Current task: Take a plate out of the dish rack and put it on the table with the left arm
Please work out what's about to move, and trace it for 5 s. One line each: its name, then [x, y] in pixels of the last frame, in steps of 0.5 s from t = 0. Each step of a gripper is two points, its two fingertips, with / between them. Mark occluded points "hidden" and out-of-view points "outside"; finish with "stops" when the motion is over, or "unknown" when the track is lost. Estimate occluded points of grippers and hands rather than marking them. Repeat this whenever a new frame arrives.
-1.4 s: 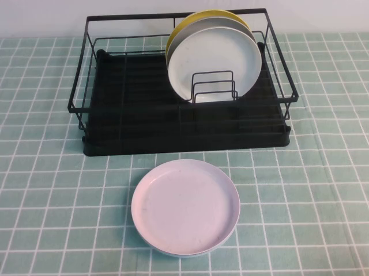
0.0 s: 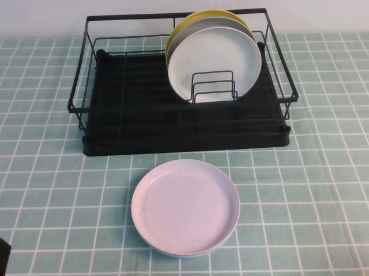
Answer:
white plate: [214, 66] [214, 66] [214, 66] [214, 66] [214, 66] [214, 66] [214, 66] [214, 66] [221, 48] [200, 47] [181, 157]
black robot gripper: outside outside outside [41, 109]/[42, 140] [128, 46]/[110, 63] [198, 39]/[184, 57] [209, 44]/[200, 63] [207, 50]/[202, 68] [199, 40]/[199, 53] [171, 15]/[173, 21] [142, 115]/[141, 125]

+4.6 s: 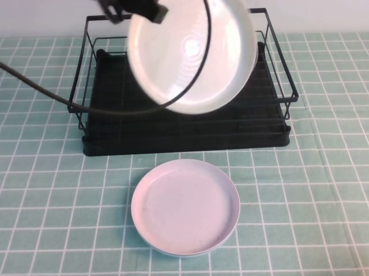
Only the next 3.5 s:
white plate: [192, 50] [179, 183] [186, 195] [186, 204] stops
black robot gripper: [163, 8]/[165, 14] [137, 141]/[135, 153] [146, 169]/[145, 176] [151, 178]/[147, 187] [141, 174]/[132, 200] [111, 167]/[96, 223] [89, 188]/[74, 255] outside

